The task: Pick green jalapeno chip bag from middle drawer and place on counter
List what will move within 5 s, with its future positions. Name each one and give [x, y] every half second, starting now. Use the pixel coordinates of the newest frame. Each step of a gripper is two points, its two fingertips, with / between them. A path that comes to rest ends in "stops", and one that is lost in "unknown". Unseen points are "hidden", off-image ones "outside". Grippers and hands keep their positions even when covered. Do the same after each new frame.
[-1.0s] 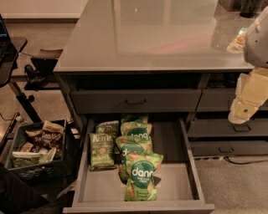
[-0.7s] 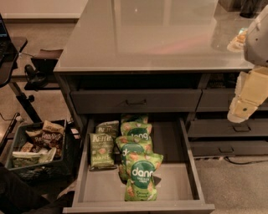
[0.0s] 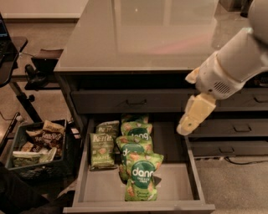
robot gripper: [182, 132]/[188, 79] [156, 140]/[165, 94] [139, 149]/[149, 108] [130, 152]/[140, 113] [124, 151]/[131, 115] [121, 153]/[130, 117] [113, 157]/[122, 123] [106, 159]/[115, 126] [103, 158]/[112, 127] [102, 160]/[111, 128] [101, 161]/[109, 129]

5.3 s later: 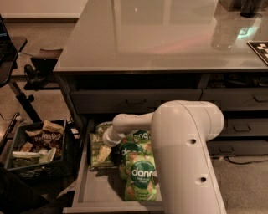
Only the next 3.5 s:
green jalapeno chip bag: [103, 151] [103, 152] [103, 152] [103, 152] [105, 152] [107, 151] [113, 147] [119, 143]
robot gripper: [100, 161]/[108, 130] [100, 157]/[107, 135] [100, 153]/[105, 139] [101, 150]/[104, 142] [103, 149]/[106, 141] [106, 147]/[108, 140] [116, 143]/[118, 136] [124, 140]/[126, 134]

